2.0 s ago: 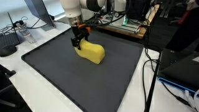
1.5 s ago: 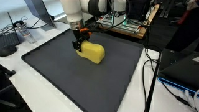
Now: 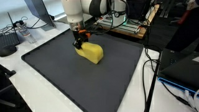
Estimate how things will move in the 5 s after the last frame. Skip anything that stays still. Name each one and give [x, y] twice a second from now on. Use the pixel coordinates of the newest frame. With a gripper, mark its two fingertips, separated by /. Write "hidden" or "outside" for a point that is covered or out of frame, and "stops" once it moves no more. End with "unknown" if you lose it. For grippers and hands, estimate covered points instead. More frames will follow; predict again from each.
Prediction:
gripper: [84, 49]/[83, 50] [84, 49]/[82, 50] [84, 49]/[82, 50] [84, 49]/[82, 50] [84, 49]/[82, 50] [85, 47]/[81, 51] [86, 45]/[78, 51] [87, 42]/[78, 49] [87, 35]/[79, 41] [87, 30]/[82, 33] [91, 29]/[88, 32]

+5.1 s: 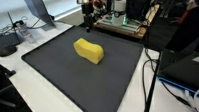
gripper: [91, 30]/[89, 32] [90, 31]/[88, 33] [90, 32]/[88, 34] [90, 35]/[89, 38] [93, 37]/[93, 41] [93, 35]/[93, 40] [103, 26]/[105, 33] [108, 25]/[113, 32] [100, 28]/[102, 36] [87, 28]/[85, 35] [80, 25]/[74, 30]

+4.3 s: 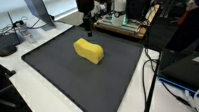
gripper: [91, 29]/[90, 36] [82, 26]/[78, 32] [76, 24]/[68, 28] [75, 24]/[66, 26] [78, 27]/[69, 28] [83, 31]/[76, 31] [87, 33]/[80, 31] [90, 35]/[85, 33] [96, 37]/[93, 35] [101, 36]/[100, 37] [98, 36]/[99, 38]

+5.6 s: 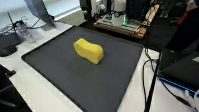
gripper: [90, 19]/[87, 21] [77, 14]/[64, 16] [74, 28]/[61, 37] [75, 36]/[64, 47] [75, 41]/[64, 52] [68, 40]/[56, 50] [66, 39]/[54, 48] [72, 42]/[62, 52] [83, 45]/[73, 57] [90, 41]/[83, 54] [92, 28]/[88, 40]

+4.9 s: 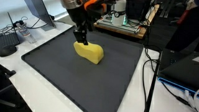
gripper: [90, 32]/[86, 44] [95, 19]/[96, 29] [99, 11]/[106, 18] [99, 11]/[106, 17] [96, 15]/[103, 21] [86, 19]/[95, 24] [78, 23]/[85, 28] [77, 25]/[83, 30] [75, 27]/[83, 31] [72, 36]/[79, 39] [72, 41]/[78, 43]

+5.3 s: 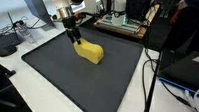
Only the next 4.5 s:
gripper: [74, 43]/[80, 44] [74, 45]/[80, 45] [75, 46]/[81, 46] [77, 48]/[80, 48] [78, 48]/[79, 48] [78, 48]/[79, 48] [78, 48]/[79, 48] [78, 48]/[79, 48] [77, 48]/[80, 48] [75, 47]/[80, 46]

